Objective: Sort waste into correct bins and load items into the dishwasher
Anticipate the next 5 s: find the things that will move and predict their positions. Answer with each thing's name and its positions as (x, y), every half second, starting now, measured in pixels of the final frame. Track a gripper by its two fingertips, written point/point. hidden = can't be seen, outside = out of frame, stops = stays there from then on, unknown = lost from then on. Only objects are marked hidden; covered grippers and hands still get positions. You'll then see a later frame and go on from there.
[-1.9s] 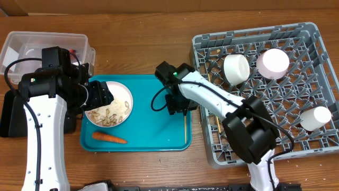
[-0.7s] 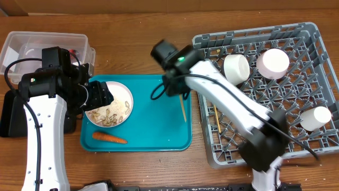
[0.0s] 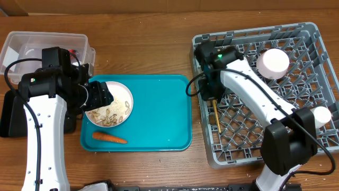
pale pink plate: (109, 104) (109, 104) (109, 104) (109, 104) (109, 104) (109, 104) (109, 104) (109, 105) (108, 105) (104, 105) (90, 103)
rice and peanut shell scraps: (109, 112) (109, 112) (109, 112) (109, 112) (109, 112) (109, 112) (109, 113) (110, 113) (109, 113) (105, 113) (91, 111)
robot's left gripper: (95, 105)/(113, 99) (95, 105)/(113, 99) (94, 106)/(114, 99) (118, 102)/(138, 100) (131, 102)/(148, 101) (131, 102)/(146, 99) (134, 104)/(140, 103) (135, 103)/(135, 103) (130, 103)/(130, 103) (127, 104)/(127, 104) (114, 96)/(115, 96)
robot's right gripper: (214, 98)/(214, 98) (207, 91)/(217, 90) (237, 66)/(268, 73) (258, 76)/(288, 87) (276, 84)/(302, 102) (270, 90)/(295, 106) stops

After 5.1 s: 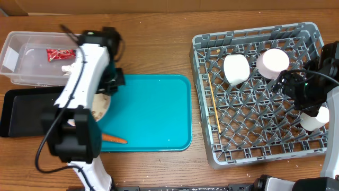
pale pink plate: (87, 103) (63, 101) (51, 99) (48, 91) (43, 89) (63, 85) (132, 79) (153, 90) (157, 99) stops
rice and peanut shell scraps: (88, 110) (65, 110) (52, 114) stops
robot's left gripper: (108, 95)/(108, 95) (80, 88)/(80, 88) (63, 82)/(63, 82) (47, 78)/(47, 78) (36, 79)/(36, 79) (57, 76)/(57, 76) (154, 75)/(154, 75) (174, 99)/(178, 100) (126, 81)/(150, 79) (79, 89)/(109, 76) (82, 93)/(111, 80)
robot's right gripper: (270, 90)/(295, 107) (270, 90)/(295, 106) (270, 90)/(295, 106) (270, 90)/(296, 106) (270, 90)/(296, 106) (270, 90)/(296, 106) (270, 90)/(296, 106) (270, 90)/(296, 106) (259, 88)/(284, 102) (177, 95)/(203, 92) (168, 102)/(186, 103)

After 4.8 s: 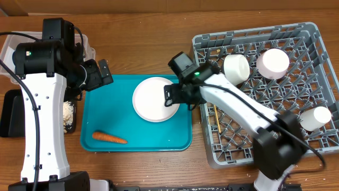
pale pink plate: (156, 99) (154, 101) (168, 80) (238, 31) (282, 35) (250, 52) (242, 65) (237, 69) (237, 73) (235, 73) (220, 74)
robot's right gripper: (168, 100)/(192, 100) (175, 104)/(180, 105) (189, 90)/(189, 90) (279, 43)/(279, 43) (306, 52)/(306, 52) (274, 62)/(274, 62) (266, 74)/(266, 75) (258, 77)/(258, 77) (258, 80)/(259, 80) (255, 81)/(255, 81) (240, 85)/(244, 86)

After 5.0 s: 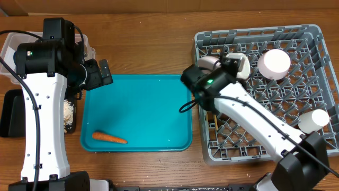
wooden chopstick: (206, 95) (206, 95) (206, 95) (206, 95) (205, 95) (204, 89) stops
pale pink plate: (220, 74) (220, 74) (220, 74) (220, 74) (220, 72) (224, 65) (232, 58) (246, 54) (272, 59) (276, 75) (272, 86)
robot's right gripper: (240, 85)/(244, 86) (228, 91)/(246, 94) (242, 63)/(271, 73) (235, 73)/(266, 71) (220, 67)/(237, 64) (231, 63)/(237, 62) (246, 62)/(250, 61) (266, 60)/(267, 60) (303, 67)/(304, 67) (293, 84)/(294, 84) (269, 85)/(278, 88)

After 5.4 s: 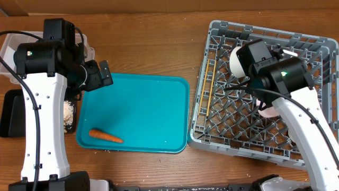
wooden chopstick: (203, 88) (203, 88) (203, 88) (203, 89) (204, 92) (204, 94) (204, 97) (205, 99) stops
pale pink plate: (274, 89) (276, 91) (277, 90) (278, 90) (278, 91) (278, 91) (279, 91) (280, 91) (280, 92) (280, 95) (279, 96)
robot's left gripper: (81, 92)/(110, 81) (81, 93)/(111, 82) (81, 93)/(111, 81) (81, 93)/(111, 81) (81, 93)/(110, 81) (81, 93)/(110, 81) (81, 93)/(110, 82) (81, 93)/(110, 82) (81, 94)/(111, 83) (94, 118)/(120, 104) (94, 133)/(117, 118)
robot's right gripper: (262, 87)/(279, 94) (224, 111)/(236, 113) (226, 143)/(237, 146) (236, 145)/(244, 148) (225, 130)/(229, 131) (240, 139)/(240, 139) (246, 141)/(247, 141) (252, 140)/(252, 141) (239, 108)/(252, 114) (241, 81)/(272, 90) (248, 82)/(278, 91)

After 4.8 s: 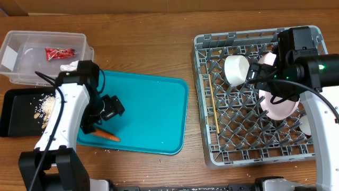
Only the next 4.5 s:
orange carrot: (103, 134) (103, 134) (103, 134) (106, 130) (107, 126) (91, 116) (55, 104) (37, 109) (43, 116) (43, 129)
robot's left gripper: (96, 131)/(119, 116) (94, 137)/(115, 121) (96, 139)/(114, 122) (101, 133)/(110, 125) (103, 129)/(107, 126) (91, 112)/(95, 109) (39, 106)/(42, 101) (34, 116)/(36, 112) (37, 125)/(45, 111) (37, 118)/(51, 96)

